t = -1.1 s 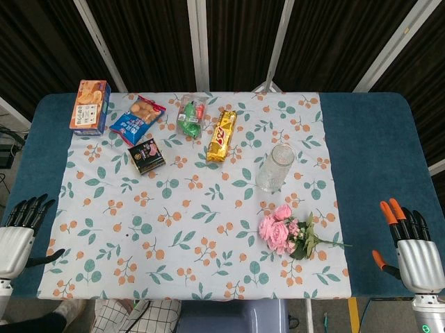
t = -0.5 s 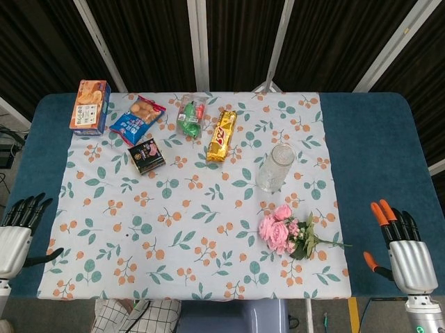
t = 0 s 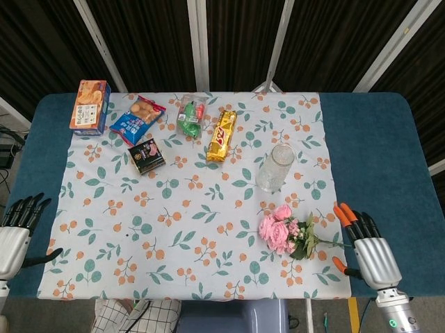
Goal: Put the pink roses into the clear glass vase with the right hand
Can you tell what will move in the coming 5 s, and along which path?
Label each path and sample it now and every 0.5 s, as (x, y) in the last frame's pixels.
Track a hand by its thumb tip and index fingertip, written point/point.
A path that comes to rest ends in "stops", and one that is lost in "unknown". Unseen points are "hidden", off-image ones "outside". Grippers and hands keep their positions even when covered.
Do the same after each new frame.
pink rose bouquet: (293, 234) (293, 234) (293, 234) (292, 239) (299, 216) (333, 152) (340, 105) (321, 87) (302, 86) (299, 96) (309, 111)
right robot hand: (334, 258)/(335, 207) (304, 257)/(302, 210) (295, 253)/(293, 207) (286, 249)/(290, 219) (294, 227)/(301, 197) (325, 166)/(352, 138) (326, 121)/(359, 101) (306, 100)/(339, 85) (289, 95)/(319, 80) (287, 105)/(316, 90) (296, 123)/(326, 108)

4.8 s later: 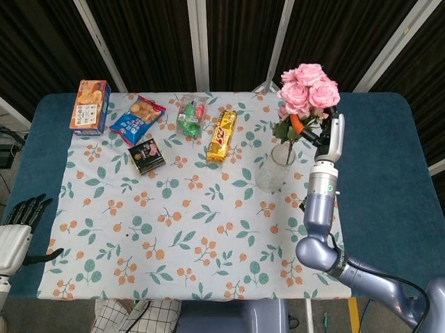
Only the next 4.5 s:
pink rose bouquet: (305, 105) (313, 121) (307, 126) (299, 128) (300, 129) (303, 129) (307, 133) (301, 148) (301, 150) (301, 152)
left robot hand: (63, 249)/(52, 199) (64, 251)/(54, 200) (65, 251)/(55, 201) (66, 251)/(57, 201) (67, 251)/(57, 201) (67, 252)/(58, 202) stops
right robot hand: (293, 115)/(323, 101) (301, 134)/(331, 118) (295, 139)/(323, 122) (288, 139)/(316, 122) (287, 141)/(317, 124) (287, 149)/(321, 126) (293, 168)/(325, 137) (289, 196)/(317, 160) (301, 215)/(315, 171) (308, 227)/(314, 178)

